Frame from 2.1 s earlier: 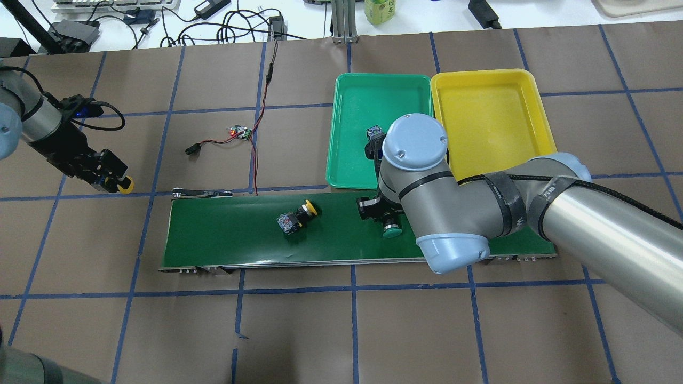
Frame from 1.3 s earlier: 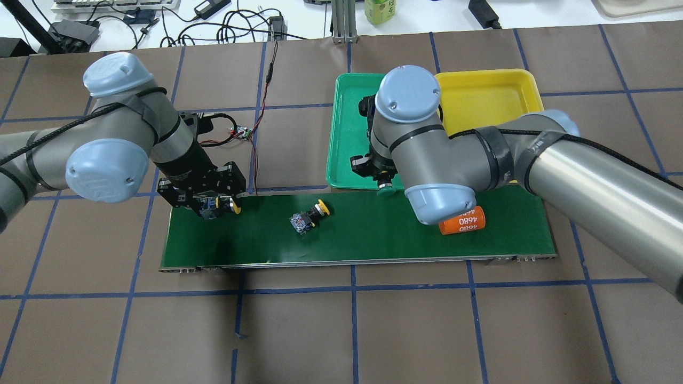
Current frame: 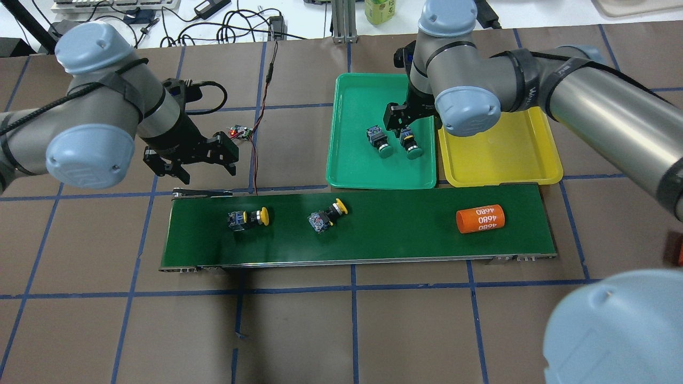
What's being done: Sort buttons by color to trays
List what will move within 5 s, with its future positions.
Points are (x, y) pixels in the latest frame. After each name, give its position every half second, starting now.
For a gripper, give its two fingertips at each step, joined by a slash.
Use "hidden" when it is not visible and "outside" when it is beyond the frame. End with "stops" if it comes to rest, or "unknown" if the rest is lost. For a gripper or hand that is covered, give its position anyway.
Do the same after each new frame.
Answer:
yellow-capped push button: (328, 215) (334, 215) (340, 215) (347, 215) (354, 214) (360, 214) (369, 214) (374, 214) (379, 215) (383, 217) (398, 202)
yellow-capped push button: (248, 219) (254, 219) (261, 218) (268, 218) (275, 218) (280, 218) (289, 218) (297, 217) (305, 217) (310, 217) (318, 216)
orange cylinder: (480, 219) (486, 219) (492, 219) (496, 219) hidden hidden hidden hidden (538, 217) hidden hidden
robot's left gripper: (191, 182)/(233, 173) (161, 143)/(210, 137) (143, 143)/(196, 139) (139, 135)/(192, 132) (145, 132)/(198, 129) stops
robot's right gripper: (399, 134)/(436, 127) (421, 170)/(454, 145) (441, 226)/(449, 184) (447, 242)/(443, 199) (446, 251)/(437, 210) (443, 242)/(434, 202) (426, 240)/(414, 200) (407, 239)/(392, 201) (397, 224)/(381, 186) (395, 236)/(379, 201) (403, 221)/(395, 205)

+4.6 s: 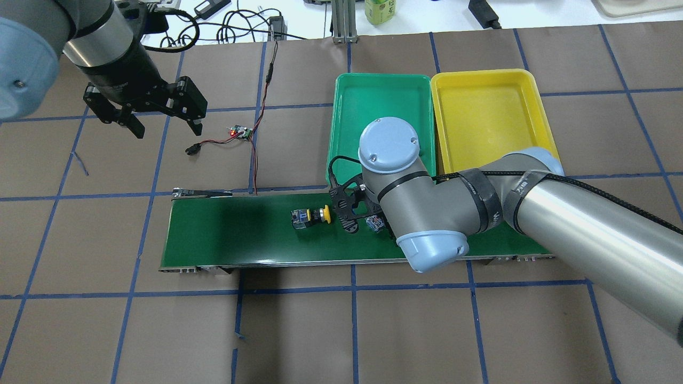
yellow-capped push button: (384, 218) (404, 196) (461, 153) (503, 151) (512, 160) (512, 162) hidden (512, 162) stops
yellow-capped push button: (312, 217) (321, 216) (329, 215) (337, 215) (345, 215) (353, 214) (358, 214) (369, 214) (375, 215) (381, 215) (403, 200)
orange cylinder: hidden hidden (598, 215) (602, 219) (607, 221) (611, 224) (612, 226) hidden hidden hidden (616, 227)
robot's right gripper: (397, 237)/(383, 206) (409, 209)/(403, 193) (465, 158)/(463, 142) (509, 158)/(509, 144) (507, 166)/(509, 135) (480, 179)/(477, 142) (440, 220)/(434, 179) (419, 234)/(412, 193) (396, 231)/(389, 191) (396, 239)/(389, 202) (401, 224)/(397, 205)

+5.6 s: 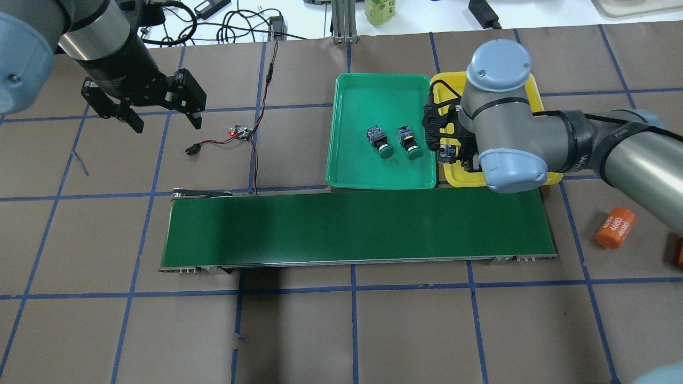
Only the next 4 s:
yellow-capped push button: (457, 155) (477, 151) stops
robot's right gripper: (463, 164)/(462, 150) (483, 160)/(482, 140) (480, 150)/(477, 117) (489, 129)/(484, 90) (490, 136)/(510, 97) (476, 122)/(531, 109) (475, 116)/(535, 114) (475, 112)/(535, 111) (475, 109)/(535, 107)

